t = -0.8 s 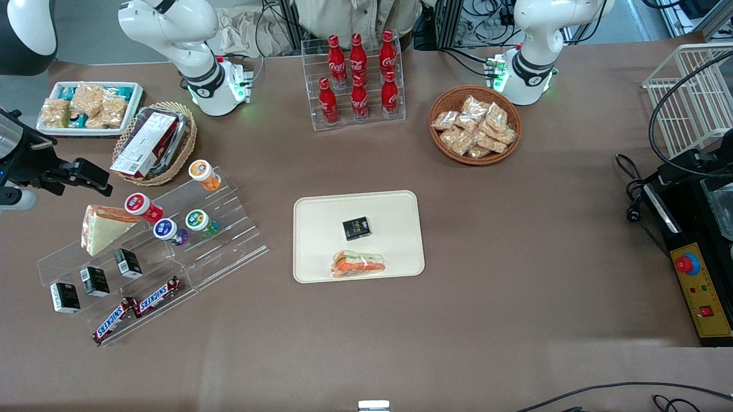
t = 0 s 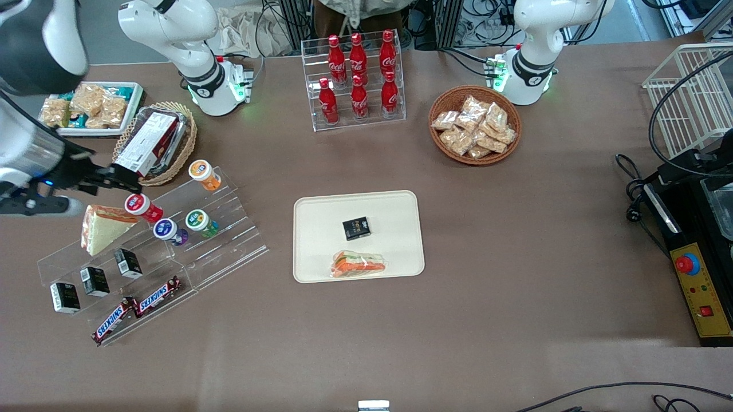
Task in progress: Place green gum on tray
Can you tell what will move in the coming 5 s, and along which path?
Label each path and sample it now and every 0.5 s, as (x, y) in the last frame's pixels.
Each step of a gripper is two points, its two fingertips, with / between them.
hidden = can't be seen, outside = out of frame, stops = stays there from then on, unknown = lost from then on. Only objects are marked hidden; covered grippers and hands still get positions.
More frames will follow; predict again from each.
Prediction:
green gum bottle: (203, 223) (203, 223) (203, 223) (203, 223) (203, 223) (206, 224) (192, 217) (179, 194) (236, 180) (287, 201) (306, 209)
gripper: (98, 192)/(139, 191) (151, 214)/(186, 213) (183, 216)/(215, 216) (186, 216)/(217, 216) (186, 220)/(217, 219) (195, 222)/(214, 222) (185, 218)/(205, 218) (150, 186)/(174, 185) (229, 163)/(253, 166) (279, 195)/(299, 199) (297, 205)/(314, 209)

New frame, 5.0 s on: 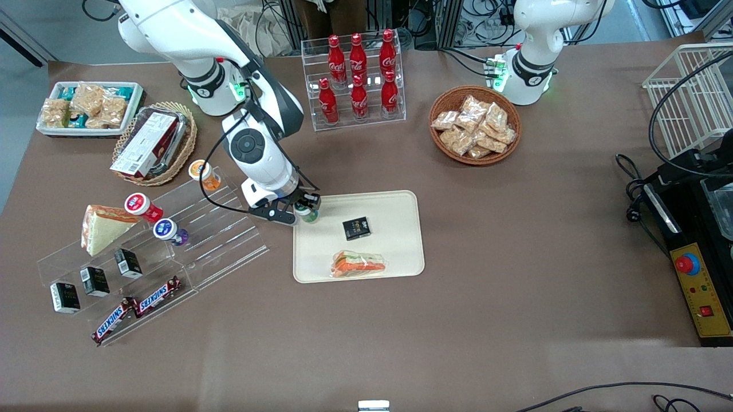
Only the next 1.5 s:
gripper: (297, 205)/(315, 209) (294, 206)/(320, 212) (293, 202)/(323, 208) (244, 162)/(285, 163)

